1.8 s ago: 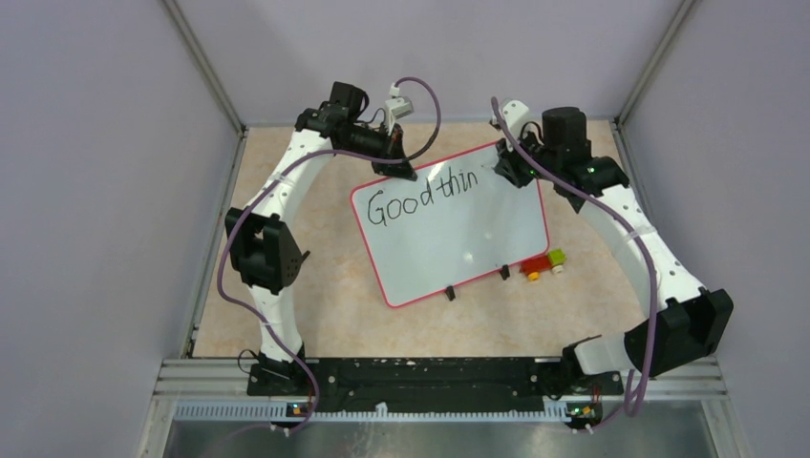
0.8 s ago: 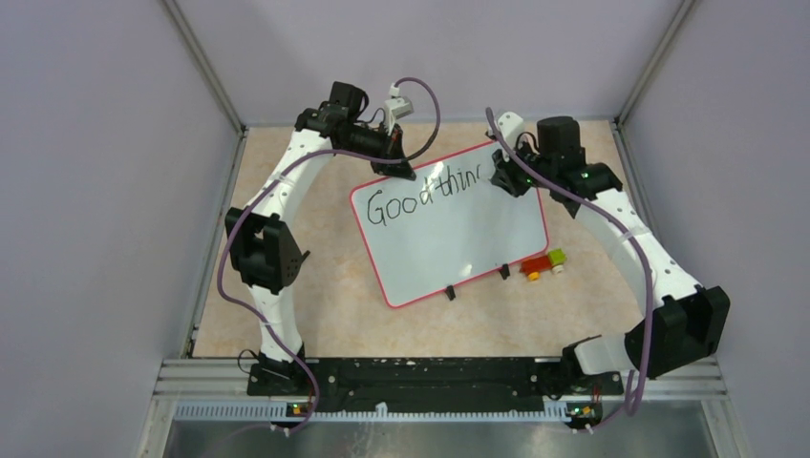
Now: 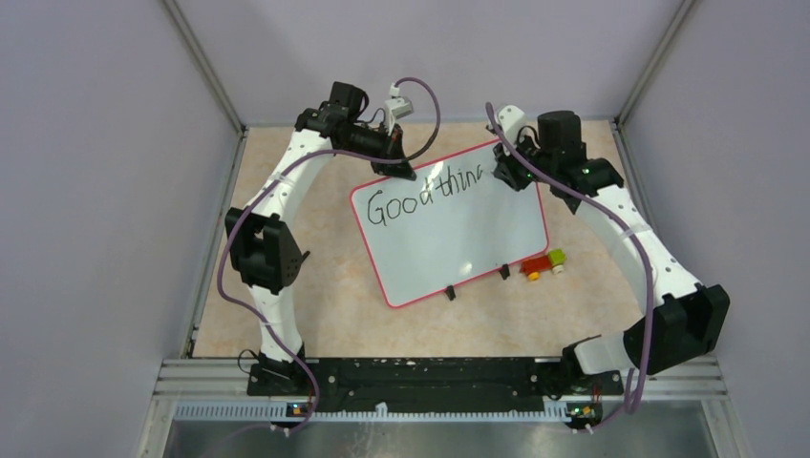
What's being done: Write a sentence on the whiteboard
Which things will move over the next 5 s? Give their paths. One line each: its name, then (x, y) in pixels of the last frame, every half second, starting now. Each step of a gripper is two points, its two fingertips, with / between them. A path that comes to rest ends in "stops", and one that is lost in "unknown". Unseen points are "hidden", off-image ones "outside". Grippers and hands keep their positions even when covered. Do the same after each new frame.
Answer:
robot's right gripper: (497, 170)/(499, 169) (497, 166)/(499, 165) (498, 173)/(499, 171) (498, 188)/(500, 187) (486, 185)/(488, 184) (506, 176)/(508, 174) (509, 167)/(511, 166) (505, 163)/(507, 161) (503, 166)/(505, 165) (506, 174)/(508, 173) (510, 178)/(512, 176)

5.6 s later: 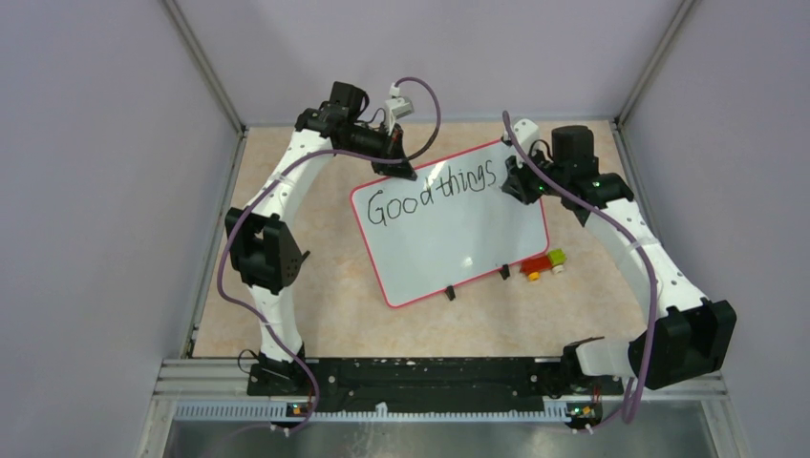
marker pen: (505, 189) (487, 199) (470, 210) (452, 219) (432, 235) (418, 249) (415, 252) (412, 253) (408, 250) (407, 256) (409, 266)
robot's left gripper: (416, 177)/(416, 177) (417, 177)/(417, 177) (404, 177)/(409, 184) (363, 182)/(371, 189) (353, 193)/(360, 199) (369, 204)/(371, 205) stops
robot's right gripper: (505, 186)/(507, 184) (493, 193)/(495, 191) (471, 206)/(472, 205) (452, 216)/(453, 214) (428, 231)/(429, 229) (414, 248)/(415, 246) (414, 251)/(415, 249) (414, 248)/(415, 246) (407, 249)/(408, 247) stops

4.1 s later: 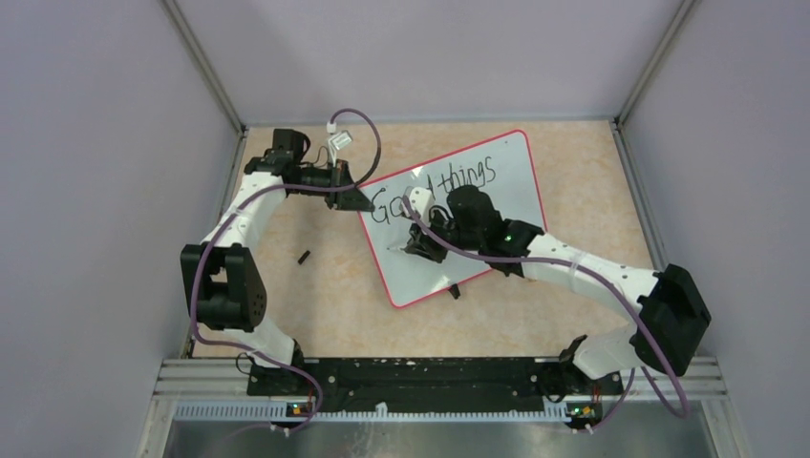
marker pen: (406, 249) (408, 259) (409, 269) (410, 272) (408, 264) (408, 260) (411, 267) (414, 270) (416, 262) stops
robot's right gripper: (406, 247)/(407, 245) (403, 245)/(404, 243) (406, 256)/(407, 254) (409, 273)/(410, 271) (405, 259)/(406, 256) (408, 255)/(409, 252) (412, 267)/(413, 265) (416, 270)/(416, 268) (416, 255)/(417, 253) stops

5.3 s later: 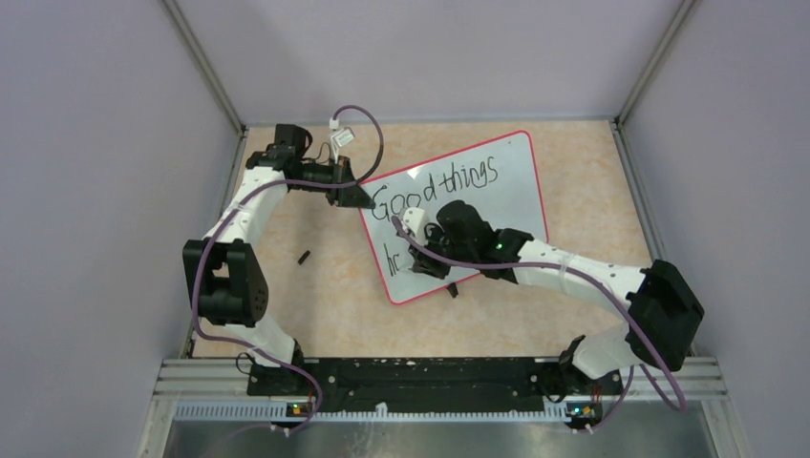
marker pen: (414, 268) (415, 262) (416, 259) (417, 260) (421, 264) (422, 259) (421, 254) (422, 251) (426, 261) (427, 271) (426, 261)
robot's right gripper: (414, 265)/(415, 263) (417, 260)/(417, 258) (416, 253)/(417, 251) (416, 254)/(417, 251) (420, 263)/(421, 261) (421, 253)/(422, 251) (420, 252)/(421, 250) (424, 246)/(425, 244) (425, 250)/(426, 248) (425, 276)/(426, 273) (420, 252)/(421, 250)

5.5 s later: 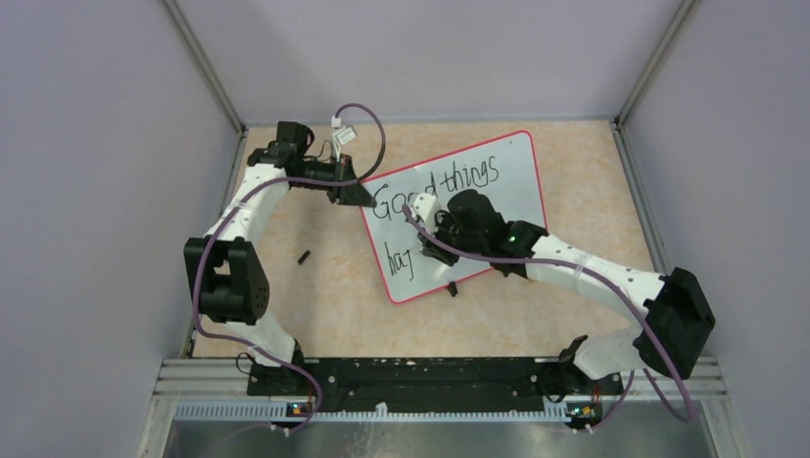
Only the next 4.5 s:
robot's right gripper: (425, 248)/(426, 246) (427, 248)/(428, 246) (430, 259)/(431, 257) (427, 260)/(428, 258) (429, 252)/(430, 250) (434, 249)/(435, 247) (437, 243)/(438, 241) (438, 249)/(440, 247) (430, 271)/(431, 269) (437, 252)/(438, 250)

